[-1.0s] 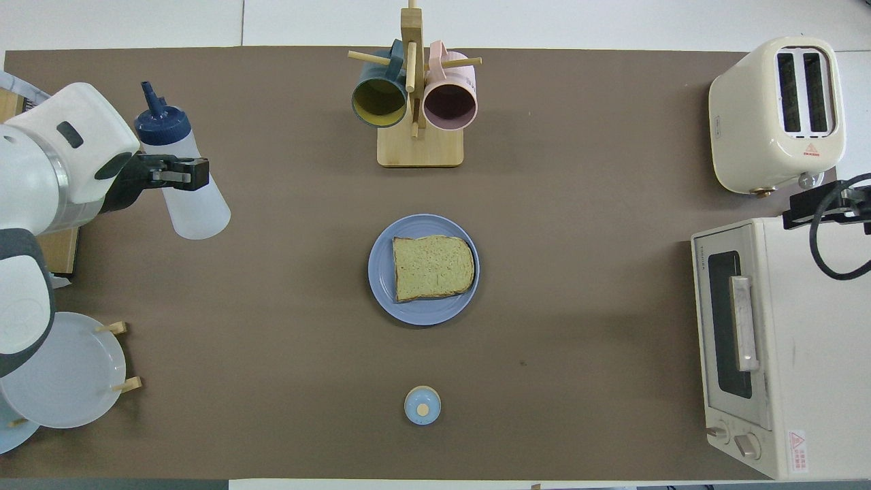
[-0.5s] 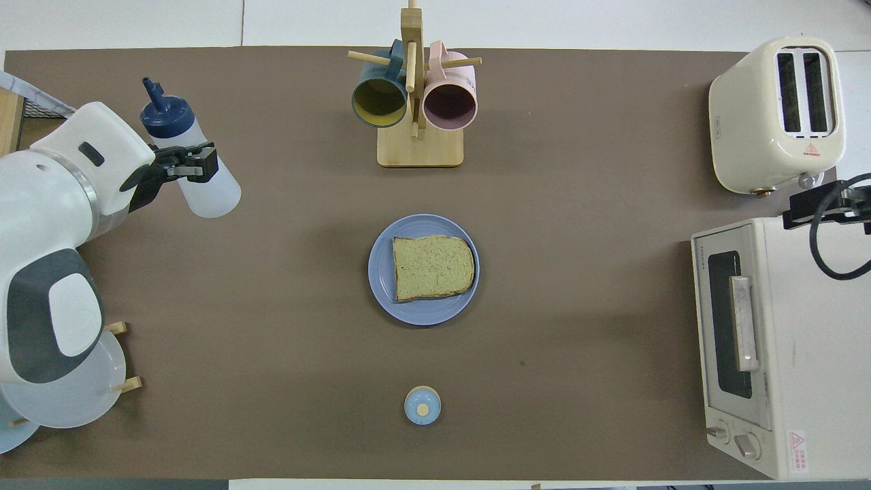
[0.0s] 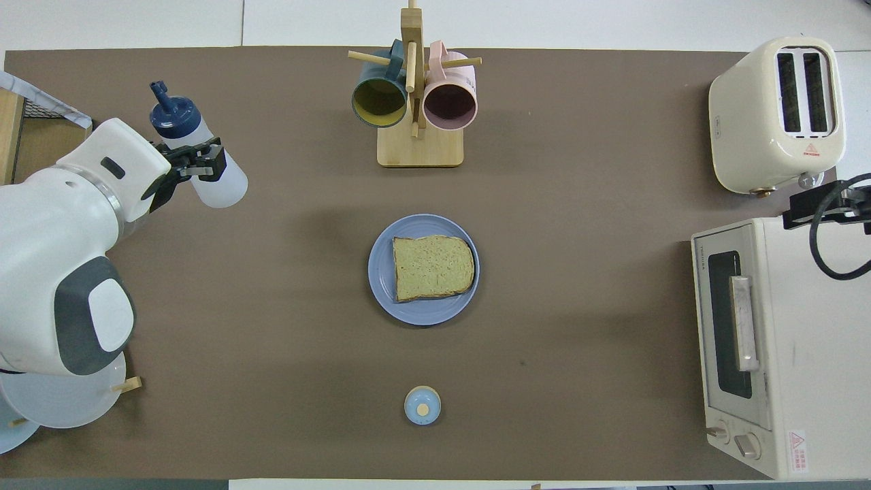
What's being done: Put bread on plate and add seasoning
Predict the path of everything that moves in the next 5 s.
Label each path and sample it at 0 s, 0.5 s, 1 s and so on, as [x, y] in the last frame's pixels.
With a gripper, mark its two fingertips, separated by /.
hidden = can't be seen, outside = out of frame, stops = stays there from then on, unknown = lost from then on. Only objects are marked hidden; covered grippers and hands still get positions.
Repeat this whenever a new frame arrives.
squeeze bottle with blue cap: [200, 152] [230, 145] [246, 138] [252, 136] [258, 135] [256, 133] [255, 135] stops
robot's left gripper: [215, 140]/[189, 138] [243, 132]/[219, 130] [256, 123]/[234, 122] [263, 124]/[242, 122] [268, 123]/[247, 121] [266, 122]/[244, 120] [265, 124]/[240, 122] [271, 130]/[226, 124] [270, 132]/[221, 126] [266, 151]/[217, 144] [261, 173]/[210, 165]

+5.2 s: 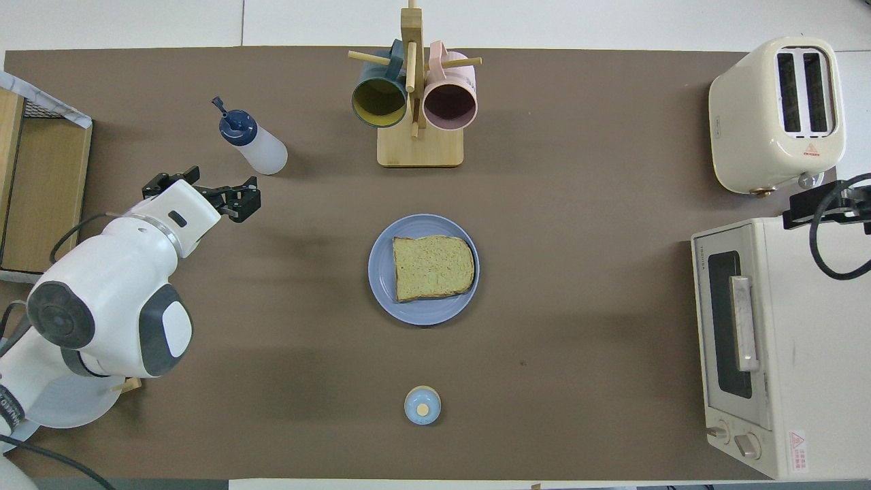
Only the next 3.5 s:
robot's left gripper: [251, 177]/[198, 169] [214, 197]/[154, 186] [179, 200]/[114, 188] [132, 222]/[59, 208] [92, 242]/[10, 232] [88, 257]/[5, 252] [110, 215]/[32, 214] [112, 210]/[35, 211]

